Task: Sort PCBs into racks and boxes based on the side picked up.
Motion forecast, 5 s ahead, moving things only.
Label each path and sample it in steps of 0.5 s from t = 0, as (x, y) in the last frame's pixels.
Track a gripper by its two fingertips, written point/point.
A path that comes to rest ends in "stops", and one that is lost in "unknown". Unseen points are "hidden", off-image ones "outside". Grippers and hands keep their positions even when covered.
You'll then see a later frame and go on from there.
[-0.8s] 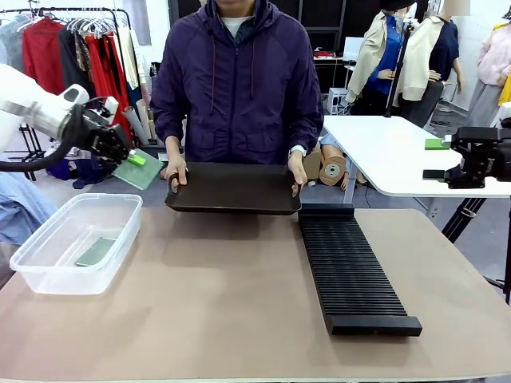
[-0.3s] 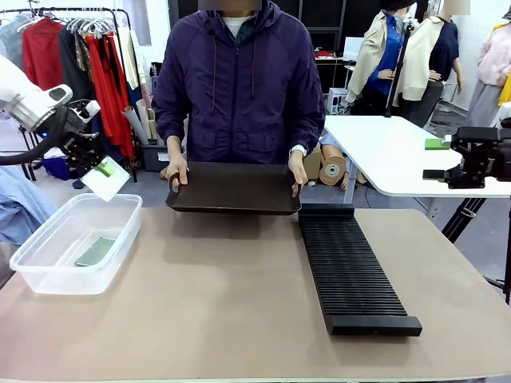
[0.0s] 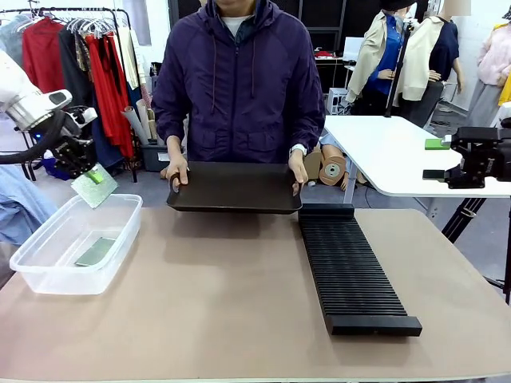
green circuit board: (94, 186) (89, 190) (89, 208) (94, 223) (103, 234) (101, 236) (102, 241) (102, 247) stops
robot's left gripper: (101, 181)/(101, 181) (95, 186)/(95, 186) (96, 201)/(95, 202) (100, 220)/(99, 220) (108, 230)/(108, 231) (107, 233)/(106, 233) (110, 232)/(102, 236) (106, 218)/(86, 226) (106, 207)/(81, 216) (106, 206)/(80, 214) (110, 194)/(86, 204)

